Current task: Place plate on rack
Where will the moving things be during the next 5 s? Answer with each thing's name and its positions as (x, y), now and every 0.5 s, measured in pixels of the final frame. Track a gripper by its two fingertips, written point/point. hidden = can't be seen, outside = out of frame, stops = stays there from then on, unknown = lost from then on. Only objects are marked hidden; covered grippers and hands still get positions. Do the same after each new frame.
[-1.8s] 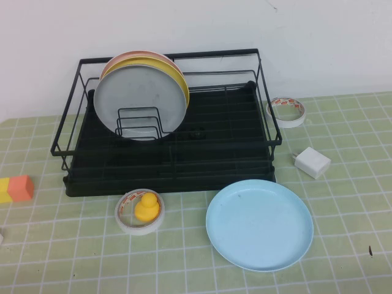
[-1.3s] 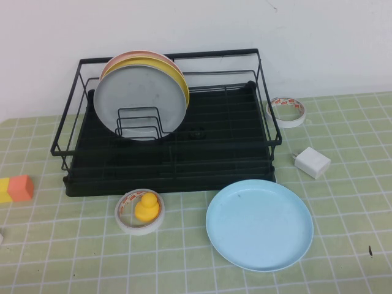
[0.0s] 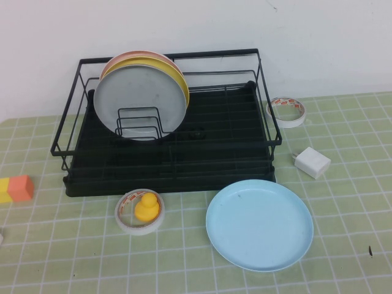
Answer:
light blue plate: (259, 225) (259, 225) (259, 225) (259, 225) (259, 225) (259, 225) (235, 227) (200, 229) (132, 222) (107, 181) (81, 140)
robot's left gripper: outside outside outside (14, 257)/(14, 257) (14, 255)/(14, 255) (14, 255)/(14, 255) (43, 256)/(45, 253) (71, 243)/(89, 229) (98, 252)/(112, 248) (79, 214)/(87, 217) (38, 139)/(48, 144)
robot's right gripper: outside outside outside (361, 224)/(362, 223) (301, 216)/(316, 213) (300, 226)/(312, 223) (303, 222)/(303, 222) (247, 191)/(247, 190) (197, 173)/(198, 172) (181, 174)/(192, 145) (261, 117)/(263, 101)

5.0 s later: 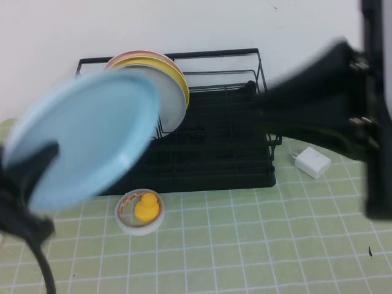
light blue plate: (81, 140) (112, 87) (134, 71) (133, 93) (138, 108) (139, 112) stops
robot's left gripper: (38, 139)/(48, 144) (67, 36)/(76, 44) (113, 51)/(118, 59) (118, 72)/(122, 79) (125, 87)/(129, 97) (116, 62)/(127, 84) outside outside outside outside outside
robot's right gripper: (261, 117)/(263, 101) outside outside outside outside outside outside outside outside outside outside

